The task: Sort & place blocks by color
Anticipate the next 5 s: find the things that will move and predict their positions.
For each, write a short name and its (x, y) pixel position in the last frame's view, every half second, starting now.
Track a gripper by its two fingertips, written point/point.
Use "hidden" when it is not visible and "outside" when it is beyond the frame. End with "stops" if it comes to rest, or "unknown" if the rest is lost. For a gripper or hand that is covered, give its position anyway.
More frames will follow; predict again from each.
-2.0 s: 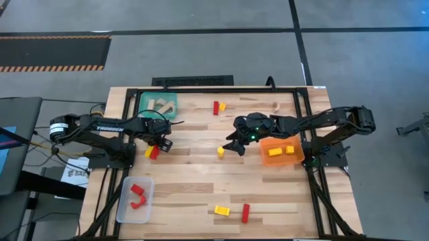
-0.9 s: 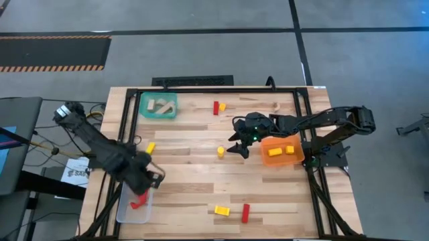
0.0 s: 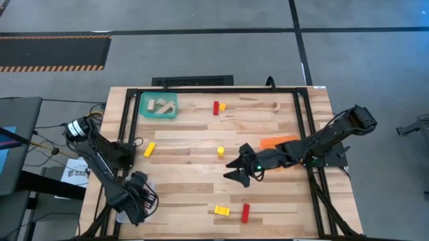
yellow cylinder block: (221, 152) (221, 152) (221, 152) (221, 152) (221, 152) (221, 152) (221, 150) (238, 148) (260, 147) (273, 151) (269, 153)
robot's left gripper: (136, 189)/(143, 193) (148, 175)/(160, 180) (198, 144)/(204, 155) (214, 146)/(215, 159) (221, 143)/(218, 156) (223, 147)/(220, 159) (222, 148)/(222, 155) (233, 145)/(233, 148) (264, 146)/(264, 149) (275, 145)/(275, 151) (263, 128)/(263, 141)
robot's right gripper: (223, 175)/(226, 166) (228, 166)/(231, 155) (247, 143)/(251, 131) (252, 147)/(258, 137) (247, 151)/(254, 142) (247, 154)/(254, 146) (247, 153)/(254, 145) (249, 150)/(256, 143) (255, 138)/(262, 131) (260, 136)/(265, 130) (262, 134)/(269, 128)

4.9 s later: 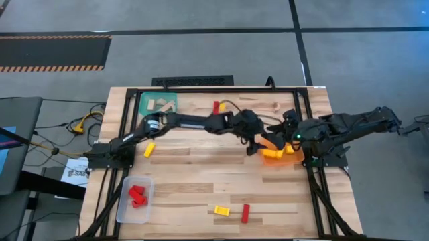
long yellow block: (149, 149) (149, 149) (149, 149) (149, 149) (150, 149) (162, 146) (181, 141) (202, 142) (240, 143) (271, 143) (273, 147)
robot's left gripper: (267, 133)/(267, 147) (225, 105)/(227, 118) (181, 119)/(187, 128) (152, 143)/(161, 148) (147, 147)/(156, 151) (148, 146)/(156, 150) (170, 140)/(172, 141) (204, 136)/(205, 138) (243, 140)/(243, 142) (279, 142)/(279, 145) (277, 143)/(277, 151)
robot's right gripper: (261, 135)/(267, 128) (262, 132)/(270, 125) (247, 129)/(254, 121) (228, 129)/(233, 123) (223, 140)/(227, 133) (224, 142)/(227, 135) (225, 144)/(228, 137) (233, 141)/(239, 134) (262, 133)/(270, 128) (275, 130)/(284, 125) (277, 130)/(286, 124)

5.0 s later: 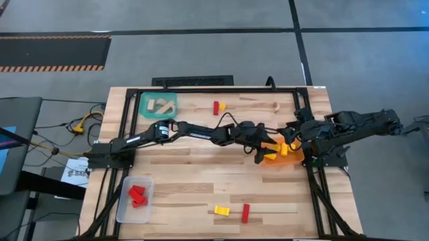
natural wood arch block: (277, 107) (277, 107) (277, 107) hidden hidden hidden hidden (209, 131) stops
robot's left gripper: (277, 143)/(277, 151) (254, 112)/(256, 126) (210, 102)/(216, 113) (184, 102)/(191, 109) (182, 107)/(189, 114) (177, 117)/(184, 122) (199, 119)/(201, 123) (203, 118)/(205, 125) (203, 120)/(205, 128) stops
robot's right gripper: (277, 130)/(286, 124) (276, 118)/(287, 115) (272, 106)/(284, 103) (269, 107)/(279, 105) (272, 108)/(274, 107) (248, 100)/(250, 99) (218, 121)/(218, 119) (207, 131)/(207, 130) (206, 129)/(207, 128) stops

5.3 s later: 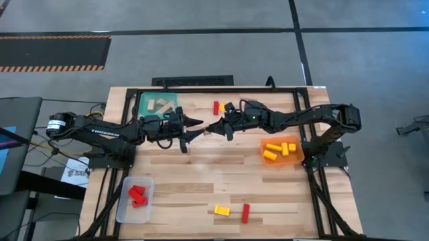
natural wood arch block: (206, 130) (206, 131) (203, 128) (191, 120) (168, 112) (153, 107) (151, 108) (151, 108) hidden hidden (151, 108)
robot's left gripper: (204, 122)/(205, 130) (204, 125)/(205, 128) (204, 125)/(204, 126) (189, 112)/(189, 113) (157, 104)/(158, 105) (154, 104)/(157, 104) (154, 103)/(163, 104) (164, 91)/(173, 94) (195, 121)/(195, 130) (186, 123)/(185, 133) (188, 132)/(187, 142)
robot's right gripper: (206, 129)/(206, 128) (206, 131)/(206, 130) (206, 130)/(206, 128) (210, 119)/(211, 116) (209, 129)/(211, 126) (209, 136)/(211, 132) (209, 135)/(211, 132) (209, 138)/(211, 133) (209, 144)/(211, 140) (222, 164)/(226, 156) (245, 183)/(255, 181)

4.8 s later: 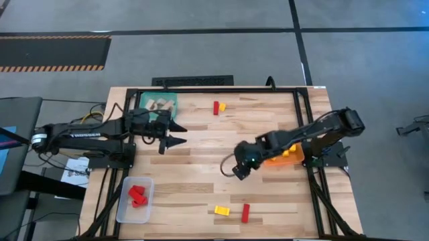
robot's left gripper: (187, 131)/(187, 140) (188, 132)/(188, 142) (189, 129)/(189, 138) (188, 132)/(188, 140) (178, 126)/(179, 135) (177, 117)/(178, 126) (182, 112)/(182, 120) (183, 114)/(183, 122) stops
robot's right gripper: (239, 174)/(246, 168) (248, 205)/(260, 204) (248, 213)/(259, 213) (245, 211)/(256, 210) (247, 213)/(258, 211) (247, 212)/(258, 211) (246, 217)/(257, 216) (247, 217)/(258, 216) (241, 208)/(253, 208) (242, 210)/(251, 210) (239, 188)/(248, 183)

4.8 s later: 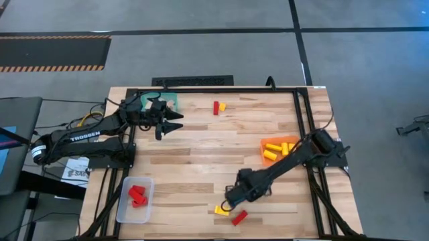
long red block: (239, 218) (239, 218) (239, 218) hidden (239, 218) hidden (242, 167) (234, 167) (221, 165) (216, 162) (216, 163)
robot's left gripper: (183, 116)/(183, 124) (183, 119)/(182, 126) (176, 130)/(176, 137) (175, 135)/(175, 143) (175, 135)/(175, 143) (175, 137)/(174, 145) (176, 134)/(177, 140) (197, 152)/(199, 152) (211, 162)/(213, 162) (213, 165)/(216, 165) (214, 162)/(216, 162)
robot's right gripper: (243, 194)/(252, 193) (247, 206)/(246, 194) (248, 229)/(242, 218) (243, 224)/(237, 214) (241, 224)/(235, 214) (240, 218)/(238, 212) (248, 199)/(247, 195) (232, 160)/(233, 156) (218, 167)/(219, 163) stops

